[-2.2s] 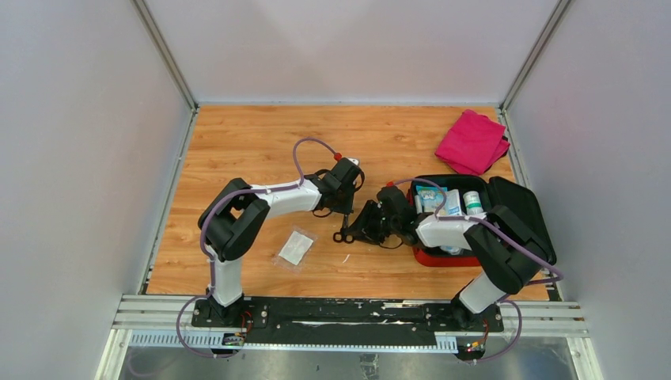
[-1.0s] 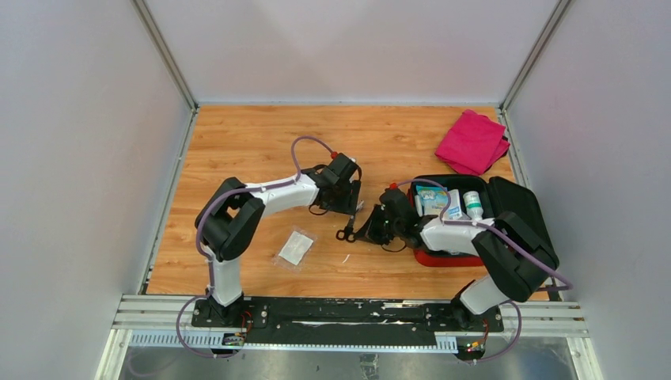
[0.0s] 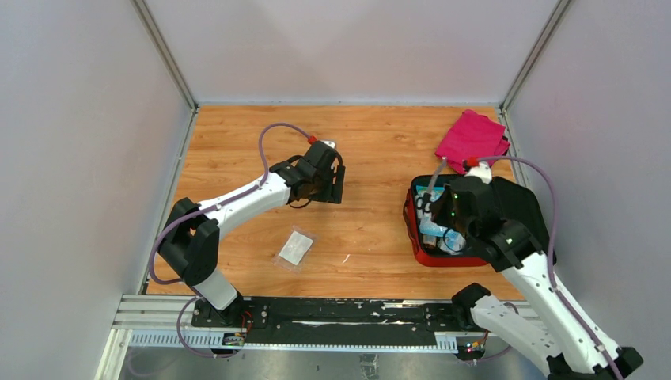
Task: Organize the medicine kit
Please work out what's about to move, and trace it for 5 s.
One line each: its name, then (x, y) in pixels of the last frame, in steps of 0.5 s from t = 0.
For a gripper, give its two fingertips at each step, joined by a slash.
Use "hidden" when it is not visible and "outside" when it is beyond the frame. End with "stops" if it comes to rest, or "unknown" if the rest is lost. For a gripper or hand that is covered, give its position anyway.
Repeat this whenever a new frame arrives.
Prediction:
black-handled scissors: (431, 189) (450, 216) (456, 232) (455, 233) (444, 232) (408, 230) (377, 230) stops
clear packet of white gauze: (296, 249) (296, 249) (296, 249) (296, 249) (296, 249) (296, 249) (296, 249) (296, 249) (292, 248) (292, 246) (292, 224)
red first-aid case: (479, 220) (479, 220) (479, 220) (479, 220) (470, 220) (439, 219) (407, 216) stops
robot's left gripper: (317, 195)/(340, 198) (316, 198)/(338, 200) (310, 204)/(332, 207) (294, 214)/(318, 216) (280, 218)/(307, 219) (265, 229)/(294, 228) (260, 236)/(289, 235) (273, 245)/(296, 246) (281, 243)/(291, 243) (284, 241)/(284, 241) (282, 216)/(283, 216)
robot's right gripper: (434, 205)/(434, 205) (455, 226)/(456, 226) (457, 226)/(470, 233) (441, 220)/(447, 223) (413, 215)/(416, 216) (363, 201)/(364, 201) (332, 189)/(334, 189) (356, 188)/(361, 187) (360, 193)/(364, 192) (365, 194)/(369, 194) (358, 198)/(368, 199)

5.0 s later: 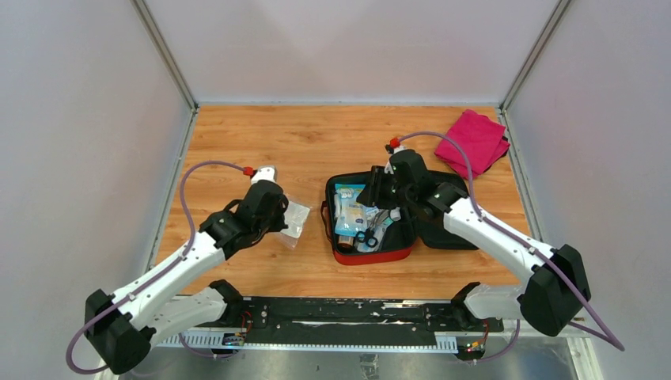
black-handled scissors: (372, 230) (372, 230) (372, 230) (369, 230) (340, 222) (311, 215) stops
clear packet of white gauze: (292, 224) (300, 208) (298, 201) (296, 199) (286, 198) (276, 195) (279, 189) (284, 189) (289, 188) (317, 184) (355, 187)
red first-aid case: (403, 215) (403, 215) (403, 215) (400, 215) (373, 213) (347, 210) stops
robot's left gripper: (282, 216)/(283, 216) (288, 202)/(288, 202) (285, 195)/(285, 195) (283, 195)/(283, 195) (275, 192)/(275, 192) (261, 192)/(261, 192) (264, 184)/(264, 184) (270, 184)/(270, 184) (274, 185)/(274, 185) (308, 178)/(308, 178) (345, 183)/(345, 183)
robot's right gripper: (358, 199)/(368, 199) (390, 195)/(401, 197) (433, 216)/(438, 216) (422, 226)/(424, 226) (379, 228)/(382, 228) (357, 213)/(360, 214) (382, 144)/(393, 149) (393, 142)/(406, 148) (365, 151)/(375, 157) (377, 189)/(389, 194) (366, 180)/(374, 183)

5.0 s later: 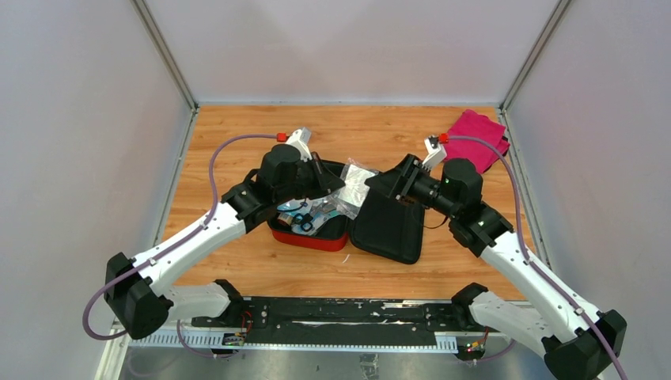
clear packet of white gauze: (354, 187) (357, 186) (359, 184) (364, 183) (421, 179) (446, 185) (443, 191) (440, 196) (442, 195) (440, 195) (434, 199)
robot's left gripper: (344, 183)/(344, 183) (348, 182)/(348, 182) (349, 181)/(349, 181) (351, 180)/(354, 179) (339, 185)/(364, 193) (370, 232)/(383, 263) (380, 251)/(377, 277) (379, 245)/(374, 263) (375, 237)/(374, 241) (376, 232)/(376, 235) (373, 231)/(374, 234)
robot's right gripper: (367, 180)/(375, 183) (367, 186)/(375, 189) (366, 186)/(372, 189) (368, 184)/(368, 184) (423, 175)/(423, 175) (452, 193)/(452, 193) (448, 197)/(448, 197) (447, 198)/(447, 198) (446, 198)/(446, 198) (453, 193)/(453, 193) (448, 198)/(448, 198)

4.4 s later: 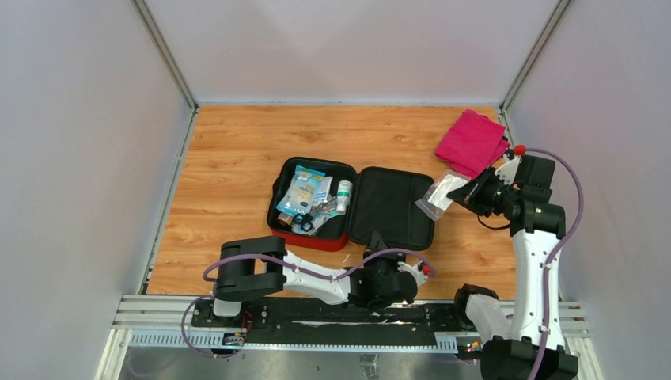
clear packet of white gauze: (442, 194) (436, 198) (428, 200) (417, 199) (410, 203) (398, 203) (390, 203) (390, 203) (390, 203) (385, 203) (380, 203)
robot's right gripper: (450, 195)/(450, 195) (451, 198)/(451, 198) (438, 200)/(438, 200) (423, 197)/(423, 197) (420, 203)/(420, 203) (412, 204)/(412, 204) (392, 206)/(395, 208) (405, 186)/(417, 190) (417, 193)/(418, 193) (398, 203)/(399, 203) (399, 196)/(400, 197)

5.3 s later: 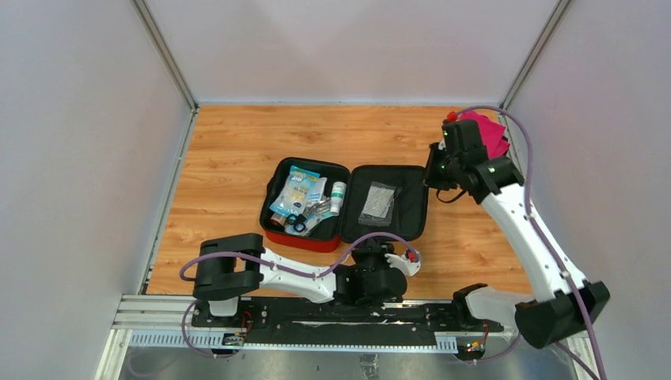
clear packet of white gauze: (379, 203) (359, 179) hidden hidden hidden hidden hidden hidden hidden hidden hidden
red first-aid case: (345, 204) (321, 194) (311, 190) (308, 199) (307, 202) (307, 202) (307, 202) (326, 204) (328, 205) (328, 199) (324, 197)
robot's left gripper: (366, 229)/(368, 232) (343, 207)/(355, 217) (302, 208)/(331, 220) (268, 224)/(301, 231) (268, 196)/(301, 198) (249, 196)/(273, 184) (271, 198)/(290, 188) (286, 206)/(306, 199) (286, 200)/(307, 195) (296, 186)/(319, 182) (283, 169)/(309, 165)
robot's right gripper: (421, 180)/(423, 180) (438, 172)/(441, 173) (425, 174)/(427, 174) (419, 176)/(421, 176) (414, 183)/(417, 184) (407, 193)/(410, 194) (399, 201)/(402, 202) (394, 198)/(403, 198) (391, 205)/(400, 204) (368, 214)/(375, 213) (369, 213)/(382, 209)

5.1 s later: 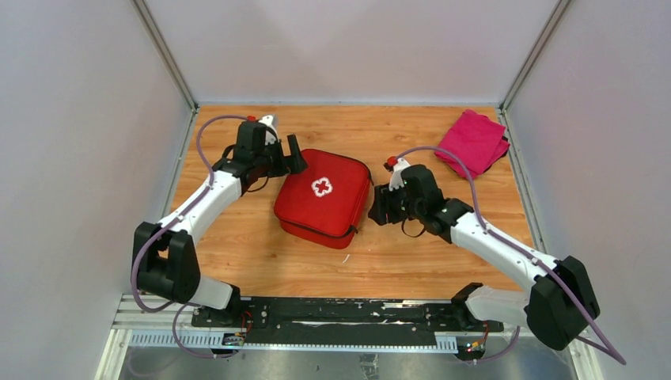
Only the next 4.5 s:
robot's left gripper: (281, 169)/(307, 165) (279, 183)/(305, 181) (279, 183)/(304, 181) (279, 183)/(305, 181) (279, 183)/(305, 182) (280, 185)/(305, 183) (281, 188)/(305, 187) (281, 200)/(305, 200) (291, 188)/(318, 204) (324, 202)/(338, 232)
robot's right gripper: (369, 214)/(381, 209) (349, 228)/(359, 220) (348, 235)/(353, 230) (350, 232)/(350, 231) (357, 226)/(357, 226) (354, 226)/(355, 225) (357, 224)/(357, 224) (367, 227)/(367, 227) (379, 203)/(379, 203) (379, 206)/(379, 206)

